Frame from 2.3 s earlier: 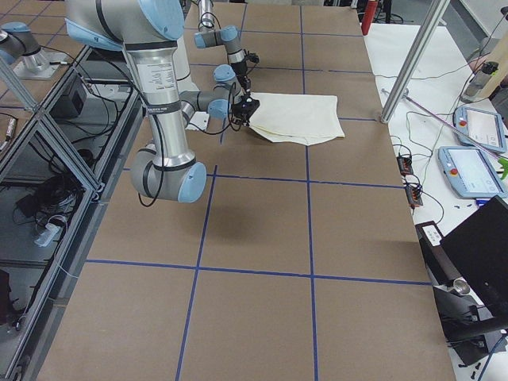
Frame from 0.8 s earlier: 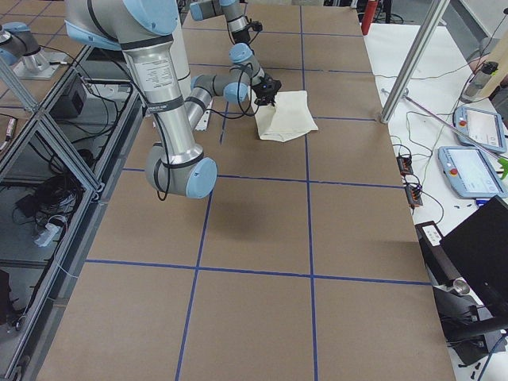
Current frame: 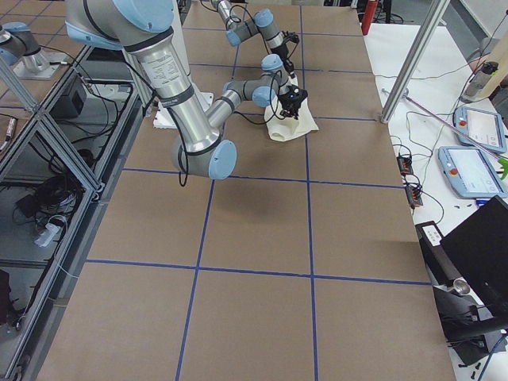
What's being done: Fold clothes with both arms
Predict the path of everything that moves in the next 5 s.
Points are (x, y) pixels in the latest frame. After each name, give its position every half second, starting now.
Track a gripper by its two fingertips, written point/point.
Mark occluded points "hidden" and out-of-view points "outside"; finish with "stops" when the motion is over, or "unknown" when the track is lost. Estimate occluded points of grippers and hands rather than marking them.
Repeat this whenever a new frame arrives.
robot's left gripper: (294, 78)/(294, 78) (300, 79)/(300, 79) (295, 77)/(297, 77) (295, 84)/(295, 84) (280, 94)/(280, 94) (258, 92)/(258, 92) (255, 87)/(255, 87) (263, 95)/(263, 95) (266, 99)/(266, 99) (264, 92)/(264, 92) (266, 83)/(266, 83)
robot's right gripper: (298, 118)/(297, 119) (303, 123)/(302, 124) (304, 123)/(303, 124) (304, 123)/(304, 124) (304, 123)/(304, 124) (304, 123)/(304, 124) (309, 119)/(306, 122) (312, 105)/(302, 119) (311, 107)/(301, 122) (310, 107)/(299, 122) (294, 109)/(285, 122)

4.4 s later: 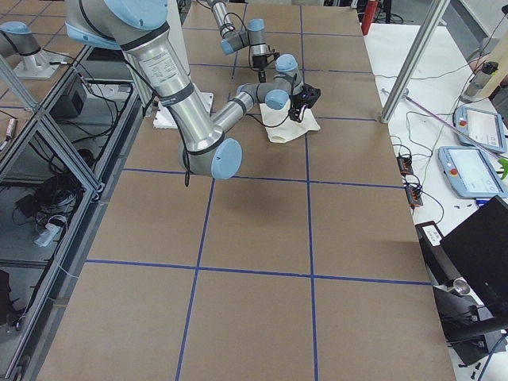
robot's left gripper: (265, 94)/(265, 94) (265, 85)/(265, 85) (269, 80)/(269, 80) (269, 80)/(269, 80) (274, 77)/(274, 77) (287, 67)/(287, 67) (301, 31)/(301, 31) outside outside outside outside
robot's right gripper: (310, 107)/(300, 122) (298, 108)/(289, 122) (288, 116)/(284, 123) (310, 116)/(310, 116) (330, 122)/(330, 122) (333, 135)/(333, 135) (334, 184)/(334, 184) (319, 224)/(320, 230) (306, 221)/(309, 246) (285, 220)/(289, 247) (283, 220)/(287, 247)

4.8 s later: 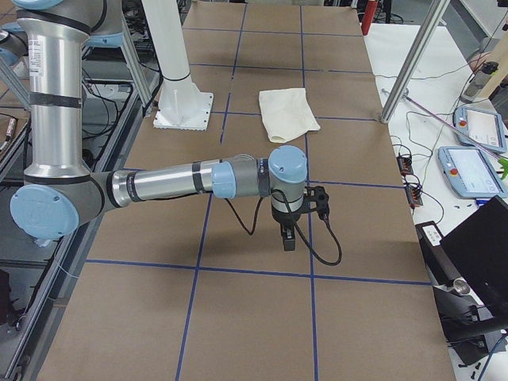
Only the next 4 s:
robot's right gripper: (284, 220)/(288, 247) (280, 219)/(285, 245) (277, 222)/(282, 247) (274, 225)/(278, 251) stops

